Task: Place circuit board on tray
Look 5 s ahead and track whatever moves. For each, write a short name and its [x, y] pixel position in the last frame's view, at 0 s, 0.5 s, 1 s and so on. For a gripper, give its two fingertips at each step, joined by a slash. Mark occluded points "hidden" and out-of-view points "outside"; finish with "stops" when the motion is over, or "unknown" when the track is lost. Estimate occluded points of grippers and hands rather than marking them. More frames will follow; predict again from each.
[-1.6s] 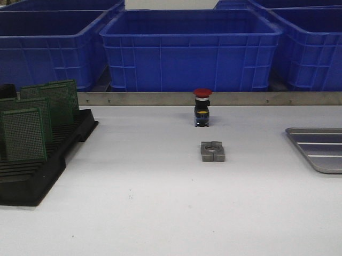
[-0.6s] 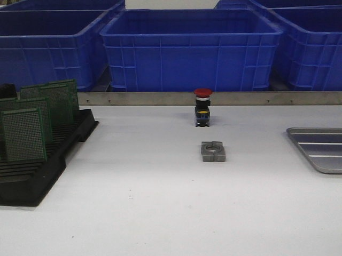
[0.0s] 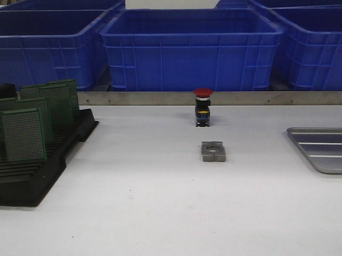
green perforated circuit board: [24, 135] [23, 136] [23, 136] [22, 136] [27, 129] [58, 89] [157, 56] [209, 53] [221, 54] stops
robot's left gripper: outside outside [20, 78]/[12, 91] [42, 121]/[32, 133] [32, 132]/[31, 132] [69, 82]/[69, 82] [167, 30]/[167, 30] [230, 34]/[230, 34] stops

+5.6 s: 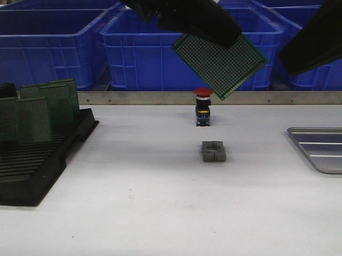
green perforated circuit board: [220, 54] [220, 54] [217, 56] [221, 66] [261, 89] [318, 121] [321, 138] [320, 150] stops
green perforated circuit board: [33, 121] [33, 121] [33, 121] [33, 121] [33, 121] [33, 121] [33, 121] [33, 121] [33, 121] [37, 115] [46, 100]
robot's left gripper: [232, 34]/[232, 34] [232, 34]/[232, 34] [230, 37]/[230, 37] [229, 35]/[231, 36] [204, 7]/[206, 6] [203, 7]/[205, 7] [198, 12]/[199, 13] [112, 42]/[106, 51] [52, 70]/[40, 83] [52, 109]/[41, 120] [46, 115]/[45, 115]
robot's right gripper: [301, 52]/[325, 50] [238, 70]/[253, 60] [235, 77]/[236, 77] [233, 76]/[234, 76] [277, 103]/[278, 104] [334, 137]/[334, 137] [331, 137]/outside outside [341, 134]/outside stops

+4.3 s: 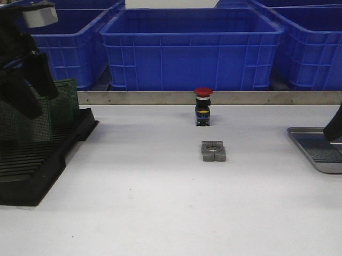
green perforated circuit board: [33, 121] [43, 106] [52, 92] [78, 79] [144, 79] [168, 78] [172, 77] [170, 78] [199, 89] [296, 110] [338, 133]
robot's left gripper: [50, 96]/[39, 108] [48, 113]/[45, 116] [52, 103]/[51, 103] [92, 64]/[92, 64] [161, 65]/[161, 65] [190, 62]/[190, 62] [190, 61]/[190, 61] [191, 60]/[190, 62] [186, 33]/[187, 38] [175, 21]/[176, 24] [175, 21]/[176, 24]
robot's right gripper: [341, 135]/outside [341, 135]/outside [339, 135]/outside [303, 107]/[318, 108] [240, 108]/[248, 98] [190, 93]/[203, 84] [187, 86]/[192, 85] [186, 87]/[187, 87] [211, 97]/[211, 97] [300, 117]/[300, 117] outside

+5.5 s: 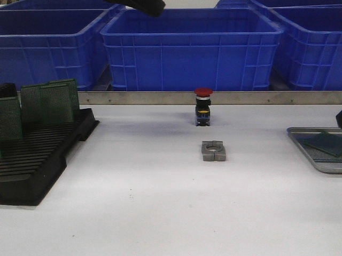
robot's left gripper: [157, 8]/[159, 8] outside outside outside outside outside outside outside outside outside outside

